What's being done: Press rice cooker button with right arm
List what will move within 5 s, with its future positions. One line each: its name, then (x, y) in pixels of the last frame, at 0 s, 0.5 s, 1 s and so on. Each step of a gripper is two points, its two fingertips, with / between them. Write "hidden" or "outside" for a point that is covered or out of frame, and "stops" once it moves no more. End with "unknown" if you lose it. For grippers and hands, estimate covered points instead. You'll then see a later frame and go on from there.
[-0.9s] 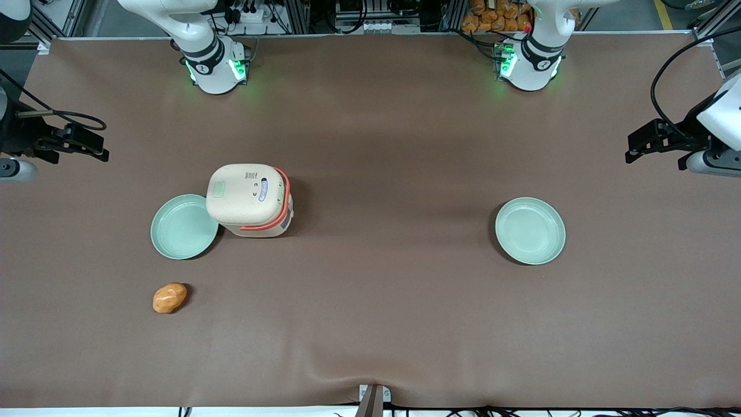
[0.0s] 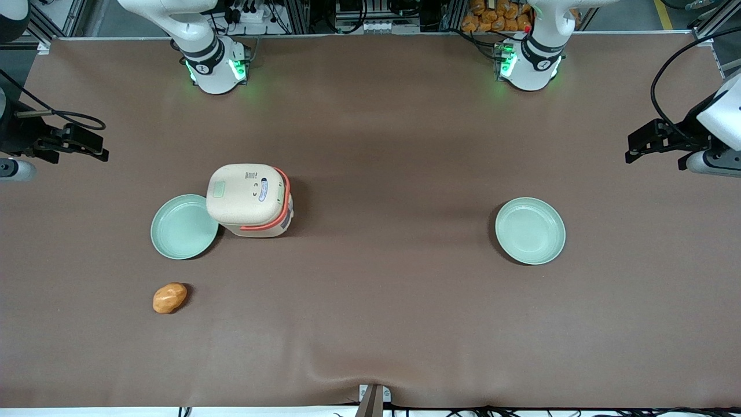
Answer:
gripper: (62, 160)/(107, 158) (75, 162)/(120, 158) (117, 179)/(159, 172) (170, 186)/(183, 183) (204, 188)/(208, 187) (217, 194)/(220, 194) (217, 194)/(218, 194) (215, 191)/(216, 190) (217, 191)/(217, 191) (217, 192)/(218, 191) (191, 200)/(216, 195)

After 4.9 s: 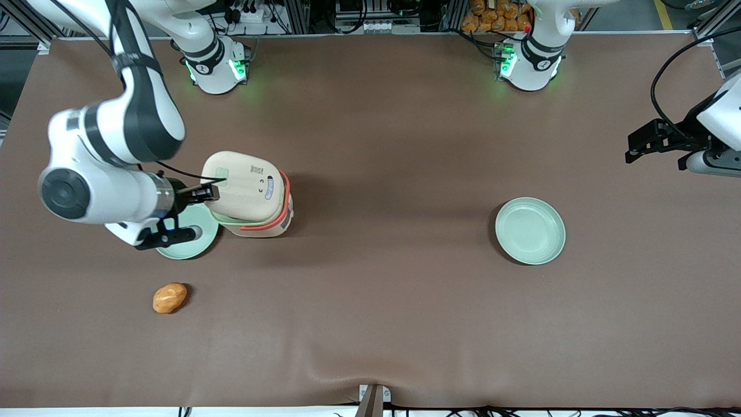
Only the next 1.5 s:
gripper: (195, 200)/(216, 195) (162, 199)/(200, 189) (91, 185)/(136, 179) (33, 169)/(82, 166)

